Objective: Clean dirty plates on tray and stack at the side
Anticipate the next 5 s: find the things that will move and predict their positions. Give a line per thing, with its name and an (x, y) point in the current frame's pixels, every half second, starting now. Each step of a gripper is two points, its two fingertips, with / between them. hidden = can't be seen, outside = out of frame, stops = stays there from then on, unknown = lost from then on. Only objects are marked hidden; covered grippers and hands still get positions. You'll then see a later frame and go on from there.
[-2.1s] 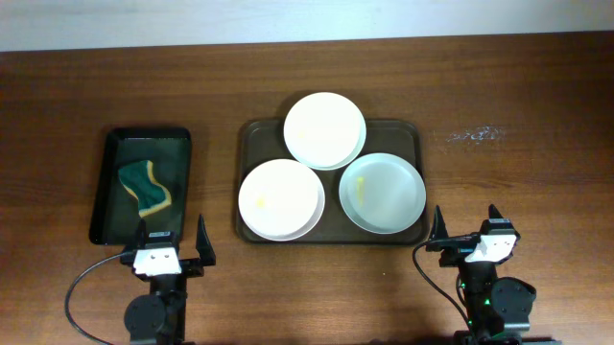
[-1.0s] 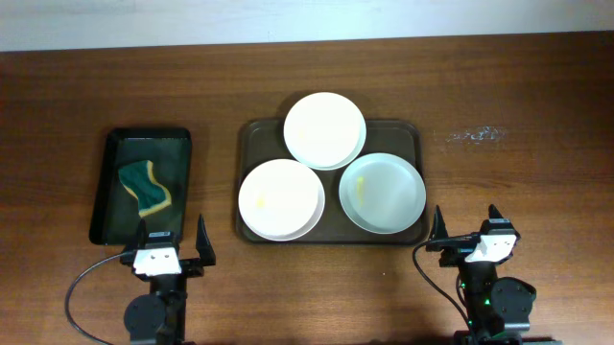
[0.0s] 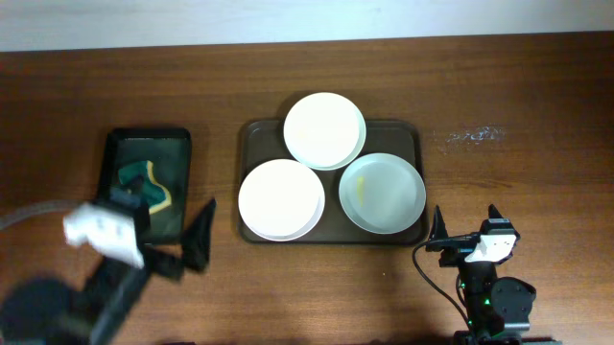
green and yellow sponge: (145, 188) (145, 188) (145, 188) (145, 190) (143, 189) (137, 186) (126, 164) (139, 170) (175, 159) (286, 191) (289, 204)
robot's left gripper: (140, 177)/(208, 199) (101, 151)/(149, 126) (119, 197)/(151, 173) (134, 218)/(169, 191) (129, 210)/(164, 183) (137, 193)/(138, 193) (106, 146)/(107, 146) (125, 167)/(125, 166) (214, 174)/(214, 174) (283, 195)/(286, 194) (258, 185)/(293, 177)

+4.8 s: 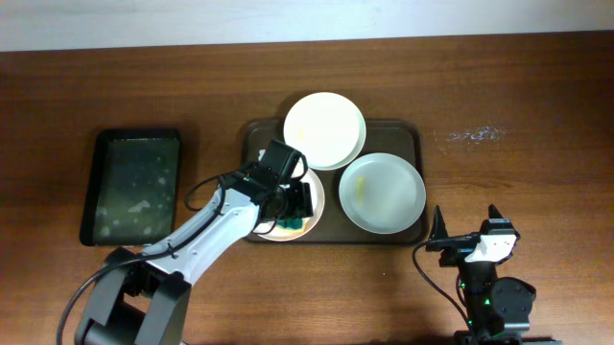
green and yellow sponge: (290, 204) (289, 204) (289, 204) (289, 204) (289, 204) (289, 204) (273, 202) (244, 194) (204, 165) (147, 187) (136, 192)
pale pink plate: (281, 199) (281, 199) (281, 199) (281, 199) (281, 199) (281, 199) (277, 198) (274, 197) (289, 193) (293, 143) (351, 147)
robot's left gripper: (277, 206)/(308, 201) (161, 213)/(209, 186) (156, 223)/(205, 195) (158, 225)/(207, 197) (177, 222)/(224, 200) (253, 196)/(276, 192) (282, 205)/(290, 204) (231, 195)/(231, 195) (177, 159)/(177, 159) (117, 180)/(117, 180) (119, 182)/(119, 182)
robot's right gripper: (438, 207)/(489, 206) (419, 214)/(460, 193) (460, 184)/(520, 163) (322, 172)/(346, 169) (315, 189)/(331, 187) (320, 197)/(327, 196) (320, 197)/(327, 196) (314, 200)/(315, 200) (331, 175)/(331, 175) (304, 124)/(304, 124) (380, 148)/(380, 148)

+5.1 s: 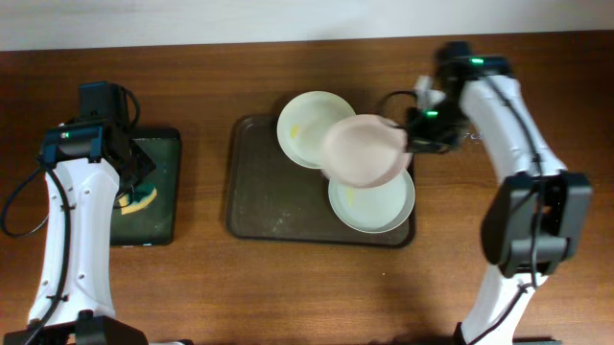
green and yellow sponge: (136, 192) (136, 192) (150, 181) (164, 171) (210, 164) (248, 167) (256, 172) (271, 177) (243, 179) (145, 176) (140, 179)
pale pink plate: (366, 150) (460, 144) stops
cream white plate: (318, 129) (318, 129) (302, 147) (286, 164) (280, 171) (282, 174) (280, 175) (282, 175) (275, 177) (285, 149) (312, 130)
robot's left gripper: (119, 182)/(119, 182) (119, 181)/(119, 181) (123, 179)/(123, 179) (127, 174)/(127, 174) (201, 159)/(201, 159) (256, 155)/(256, 155) (262, 168)/(262, 168) (269, 159)/(269, 159) (228, 176)/(228, 176) (128, 166)/(128, 166) (122, 169)/(122, 169)
robot's right gripper: (410, 150)/(410, 150) (495, 137)/(524, 153) (343, 129)/(365, 129) (325, 148)/(329, 148) (307, 162)/(322, 160) (316, 167)/(316, 167) (322, 166)/(322, 166) (321, 166)/(321, 166) (314, 171)/(315, 171) (317, 125)/(317, 124) (326, 116)/(327, 116)

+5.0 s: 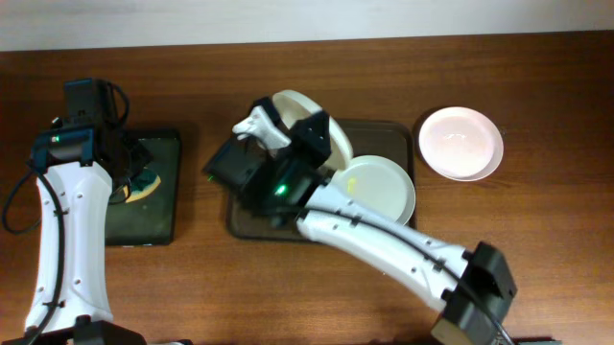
green and yellow sponge: (140, 179) (140, 179) (140, 179) (140, 179) (140, 179) (147, 176) (272, 172) (295, 192) (290, 176) (227, 186) (146, 176)
cream white plate: (312, 130) (467, 139) (461, 142) stops
light blue plate: (371, 196) (371, 196) (371, 196) (371, 196) (350, 195) (345, 195) (303, 196) (303, 196) (299, 199) (301, 187) (316, 153)
robot's left gripper: (122, 169)/(122, 169) (123, 169)/(123, 169) (123, 167)/(123, 167) (123, 168)/(123, 168) (123, 168)/(123, 168) (132, 164)/(132, 164) (266, 171)/(266, 171) (290, 189)/(290, 189) (285, 171)/(285, 171) (213, 162)/(213, 162) (145, 176)/(145, 176)
robot's right gripper: (326, 116)/(327, 116) (509, 156)/(509, 156) (481, 139)/(501, 152) (409, 197)/(424, 198) (382, 202)/(394, 202) (381, 199)/(390, 200) (343, 194)/(343, 194) (343, 195)/(343, 195) (340, 197)/(340, 197) (343, 197)/(343, 197) (336, 123)/(337, 123)

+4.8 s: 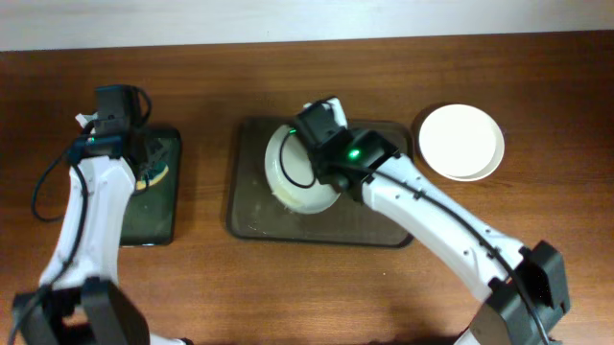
green and yellow sponge: (150, 169) (142, 188) stops
light blue plate: (305, 169) (331, 130) (412, 133) (465, 141) stops
robot's left gripper: (133, 157)/(133, 157) (116, 199)/(142, 170) (99, 187)/(130, 149) (99, 187)/(131, 149) (99, 187)/(131, 149) (99, 187)/(131, 149) (99, 187)/(131, 149) (99, 187)/(131, 149) (102, 163)/(146, 133) (137, 203)/(193, 202) (139, 222)/(193, 217)
robot's right gripper: (342, 148)/(342, 148) (347, 113)/(347, 113) (430, 107)/(431, 107) (489, 138)/(513, 154) (436, 207)/(485, 221) (426, 208)/(475, 206) (417, 213)/(462, 205) stops

